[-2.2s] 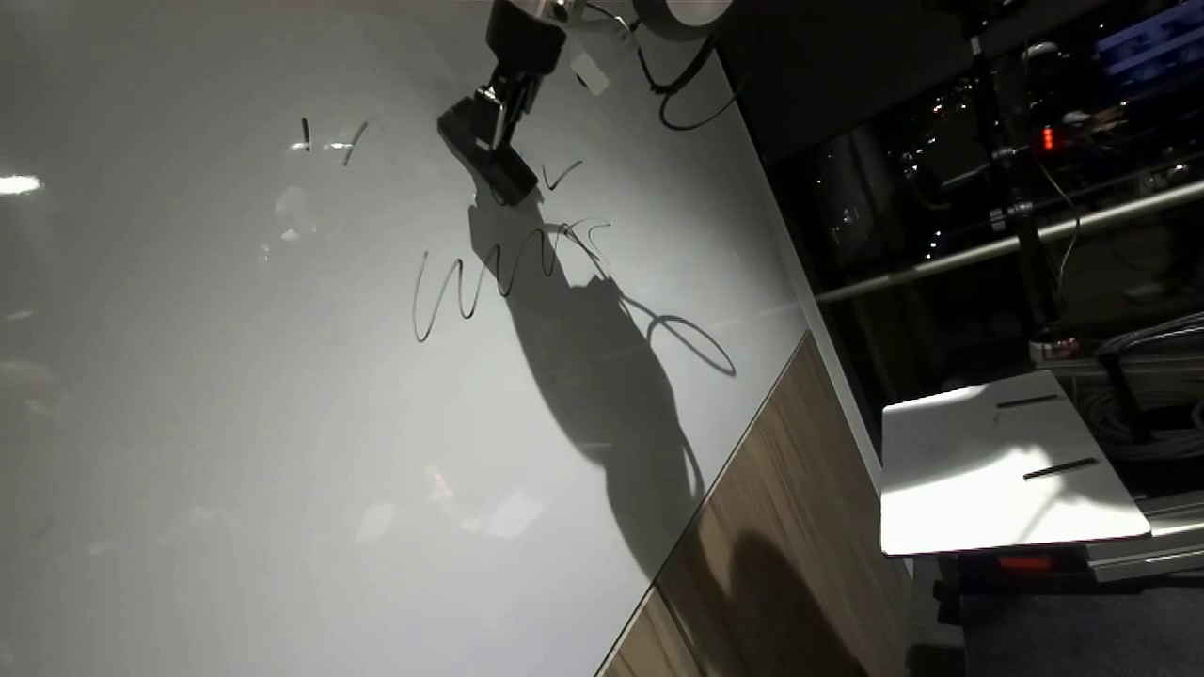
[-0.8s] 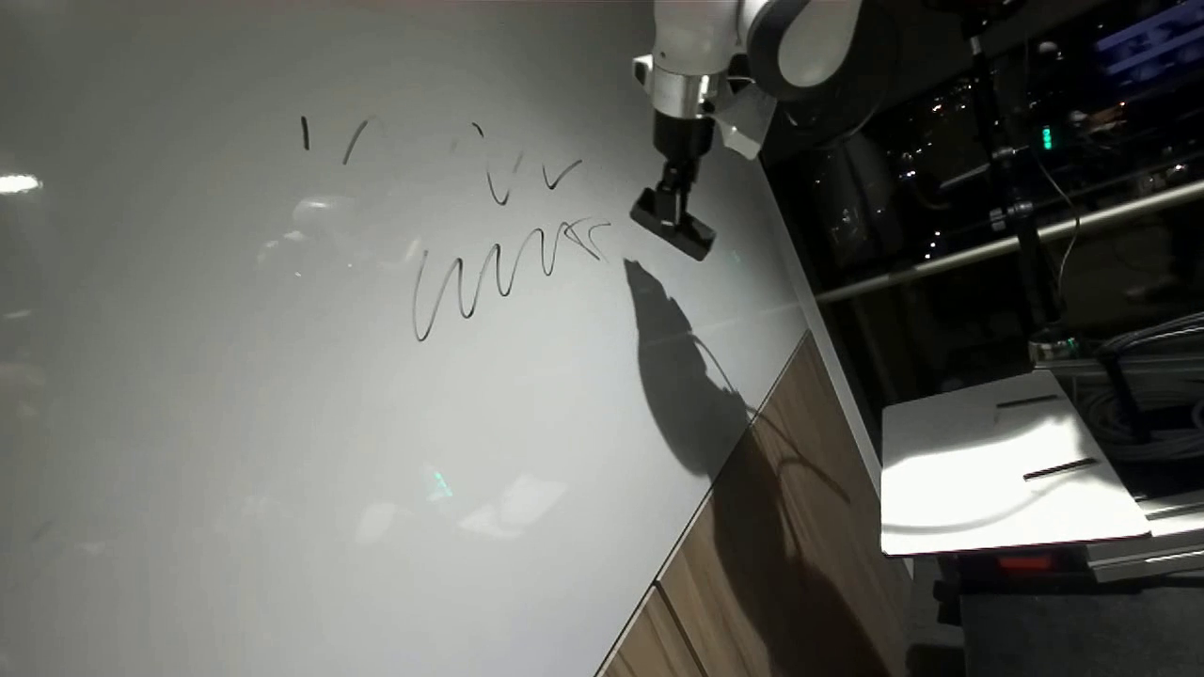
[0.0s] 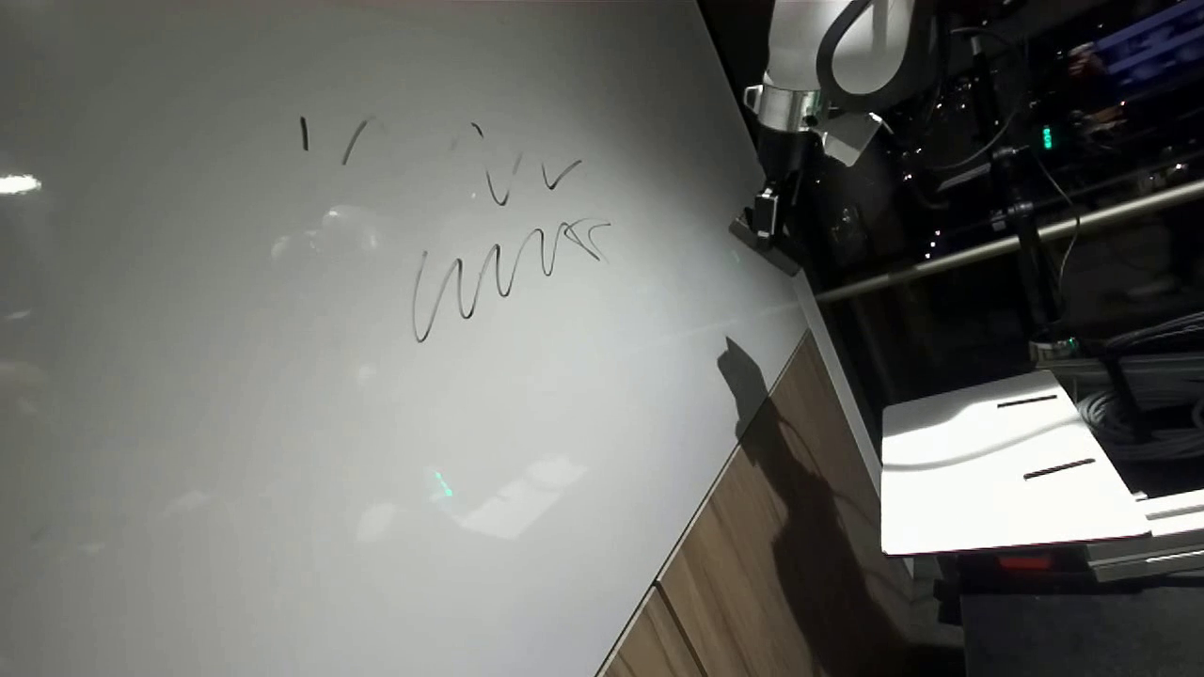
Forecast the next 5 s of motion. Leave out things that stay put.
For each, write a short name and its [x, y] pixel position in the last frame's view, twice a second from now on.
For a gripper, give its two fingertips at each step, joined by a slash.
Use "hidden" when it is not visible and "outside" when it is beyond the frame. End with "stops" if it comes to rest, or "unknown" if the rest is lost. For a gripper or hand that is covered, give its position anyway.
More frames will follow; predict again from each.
black whiteboard eraser: [768, 246] [693, 227] [657, 230] [623, 236] [589, 241] [501, 241] [463, 260] [436, 291] [411, 301] [428, 329] [469, 333]
gripper: [774, 235]/[764, 249] [701, 224]/[689, 235] [641, 213]/[626, 224] [612, 229]/[595, 239] [597, 235]/[578, 244] [509, 234]/[481, 241] [480, 247]/[449, 253] [456, 288]/[421, 296] [434, 291]/[400, 303] [426, 324]/[396, 342] [495, 328]/[472, 347]

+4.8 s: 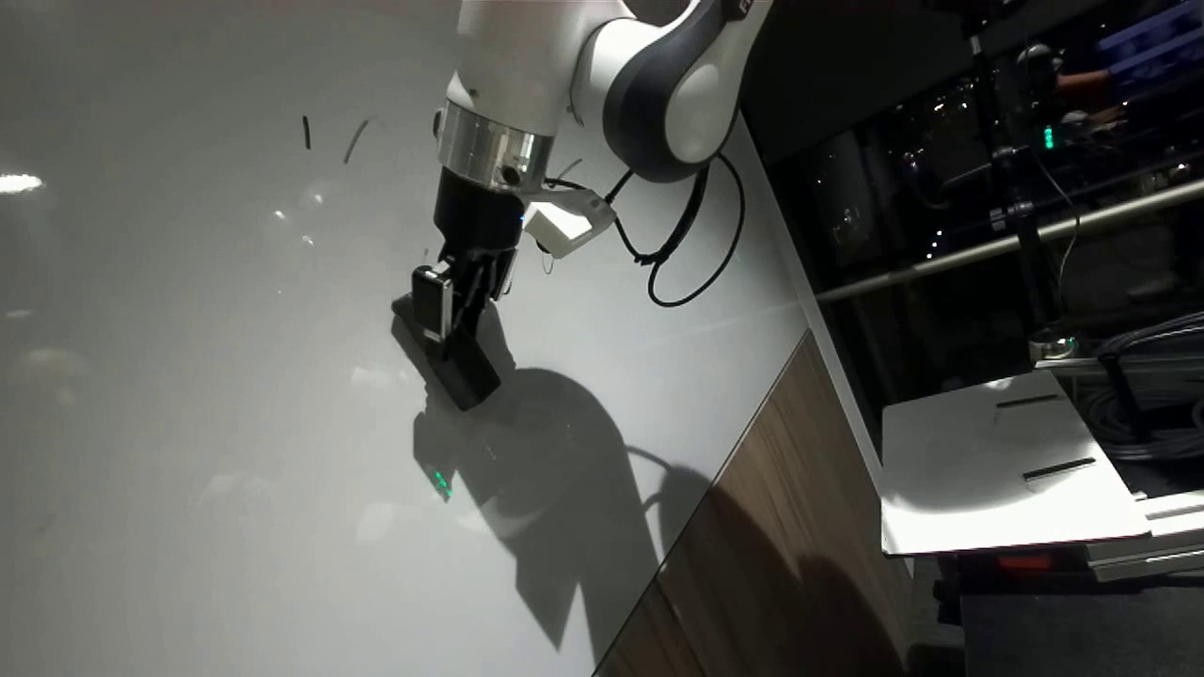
black whiteboard eraser: [448, 350] [502, 309] [556, 268] [589, 242] [500, 243] [368, 267] [374, 279] [467, 245] [537, 222] [607, 199] [575, 168]
gripper: [461, 336]/[435, 355] [541, 298]/[522, 315] [593, 248]/[575, 263] [599, 235]/[581, 251] [513, 232]/[488, 248] [387, 255]/[348, 270] [387, 268]/[349, 286] [483, 237]/[457, 253] [592, 209]/[576, 225] [643, 186]/[628, 200] [590, 167]/[570, 177]

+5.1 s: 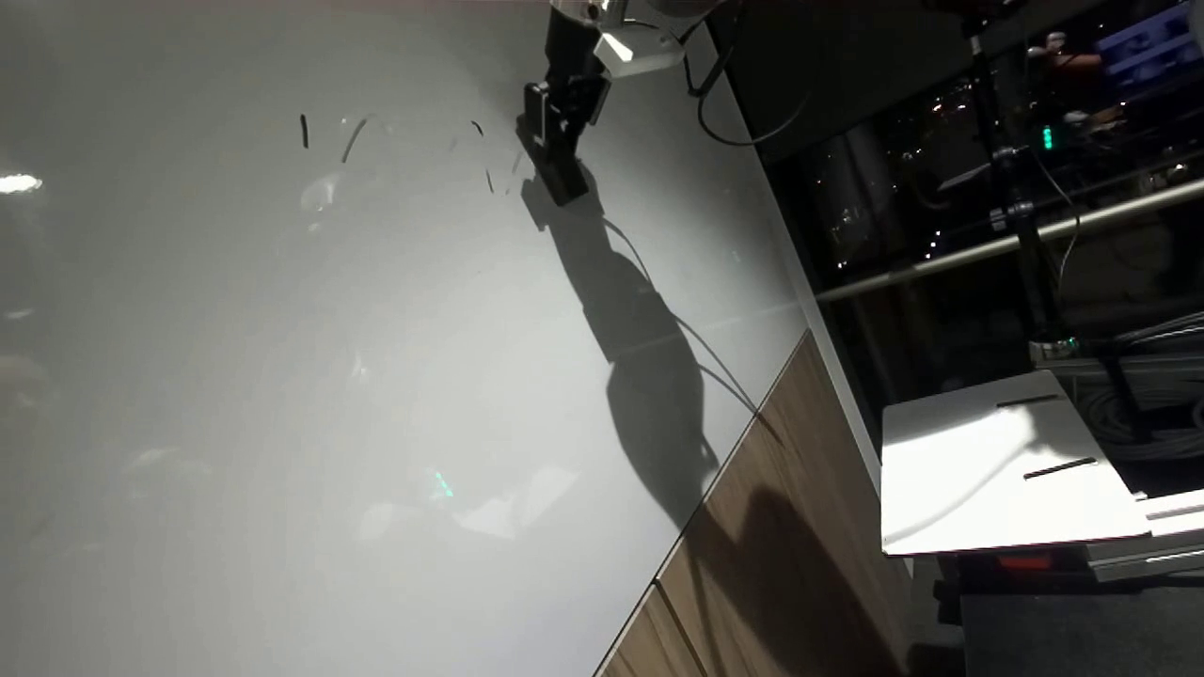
black whiteboard eraser: [553, 158] [472, 128] [474, 135] [560, 166] [565, 173] [525, 168] [480, 156] [417, 108] [369, 86] [260, 84] [151, 81]
gripper: [565, 153]/[543, 162] [486, 128]/[456, 131] [491, 136]/[464, 141] [570, 166]/[550, 176] [631, 182]/[615, 193] [578, 187]/[559, 197] [494, 155]/[469, 162] [435, 107]/[405, 109] [404, 93]/[374, 94] [387, 112]/[358, 114] [331, 104]/[296, 104]

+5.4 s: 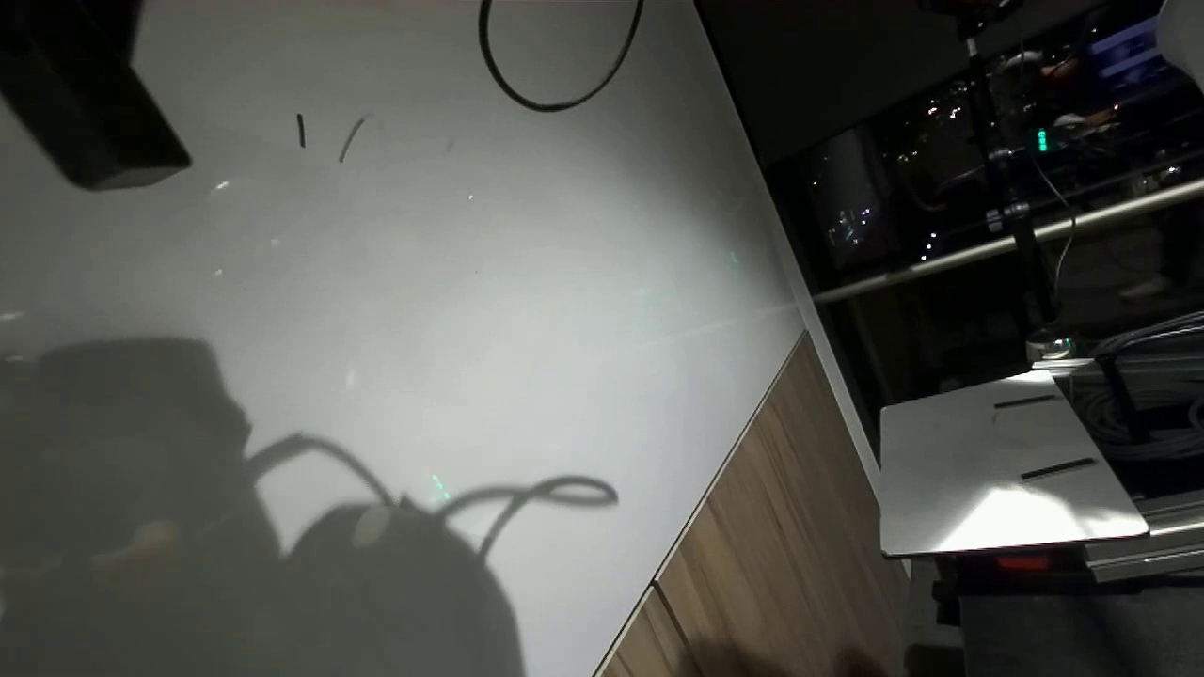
black whiteboard eraser: [64, 79] [123, 130] [199, 124] [214, 87] [228, 66] [341, 88] [465, 124] [595, 184] [699, 247] [801, 309] [903, 372]
gripper: [115, 50]/[16, 33] [124, 133]/[32, 151] [275, 116]/[228, 131] [263, 82]/[211, 93] [272, 64]/[221, 76] [379, 96]/[340, 106] [483, 116]/[455, 127] [607, 174]/[588, 188] [722, 223]/[712, 240] [844, 298]/[846, 320] [895, 347]/[903, 371]

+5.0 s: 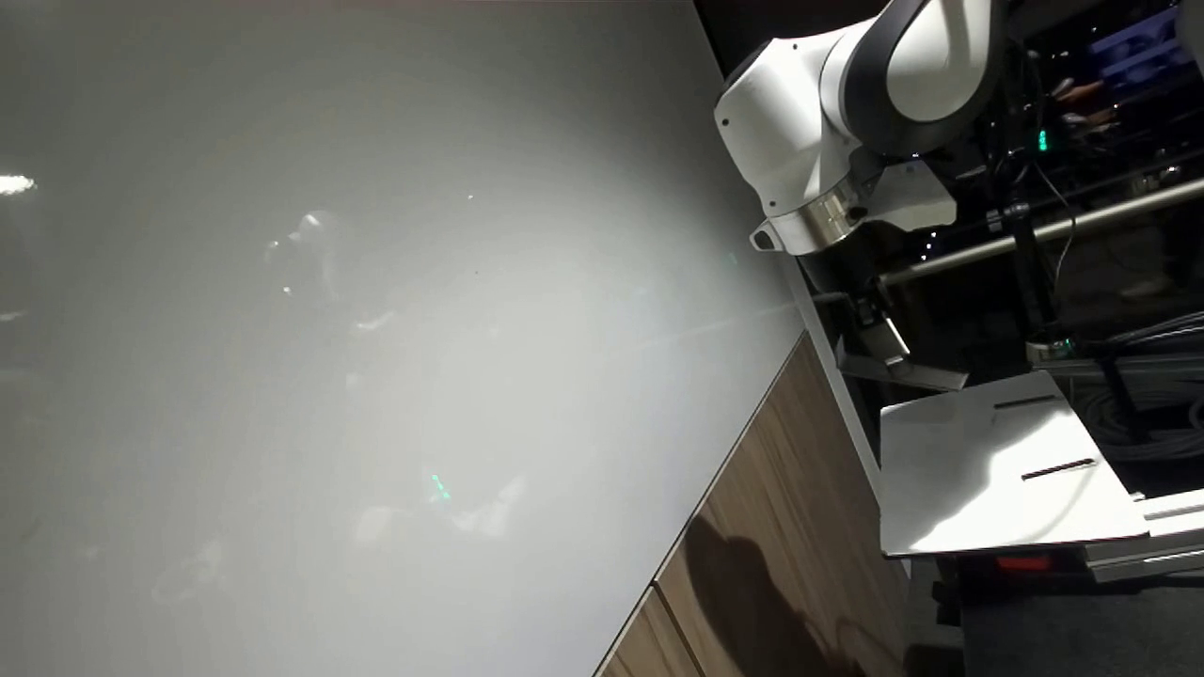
black whiteboard eraser: [903, 372] [928, 415] [931, 442] [916, 454] [908, 458] [906, 460] [903, 455] [905, 449] [912, 446] stops
gripper: [895, 347]/[903, 371] [917, 390]/[929, 417] [926, 429]/[937, 458] [905, 440]/[914, 470] [898, 441]/[906, 471] [905, 432]/[914, 481] [906, 433]/[913, 478] [903, 442]/[907, 471] [913, 438]/[919, 467] [928, 431]/[935, 460] [913, 430]/[918, 458]

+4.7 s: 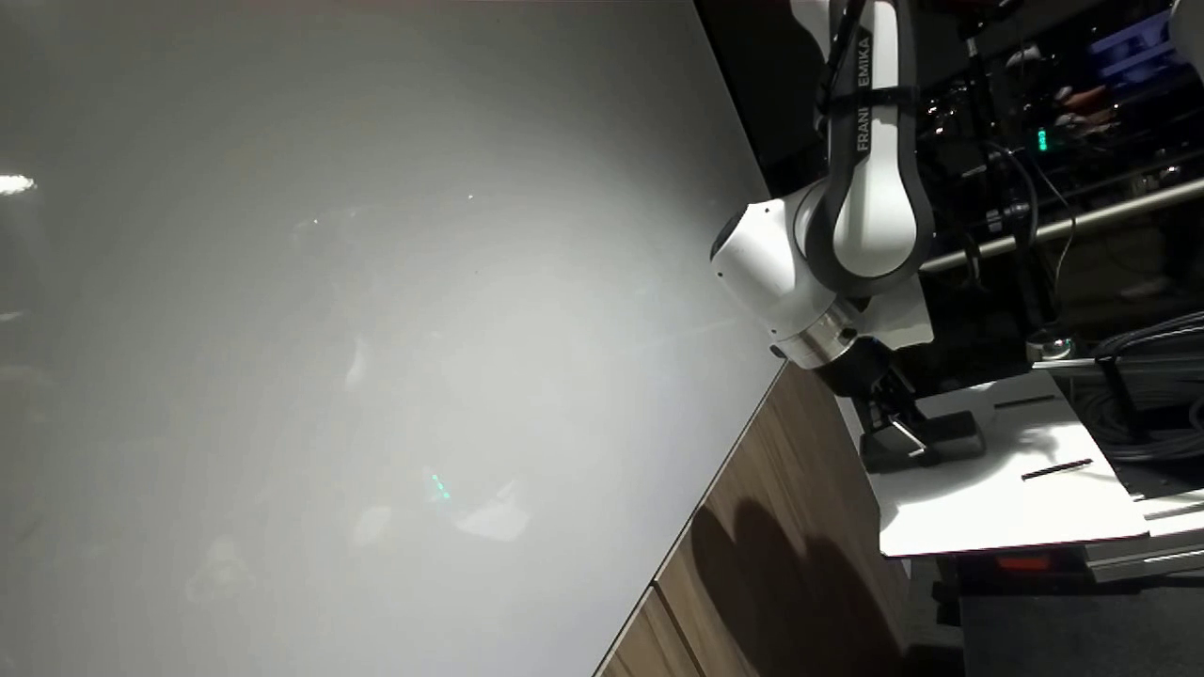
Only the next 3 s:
gripper: [926, 431]/[932, 460] [909, 429]/[913, 457] [913, 429]/[918, 457] [908, 411]/[913, 457] [879, 363]/[885, 402] [844, 276]/[852, 295] [854, 257]/[865, 274]

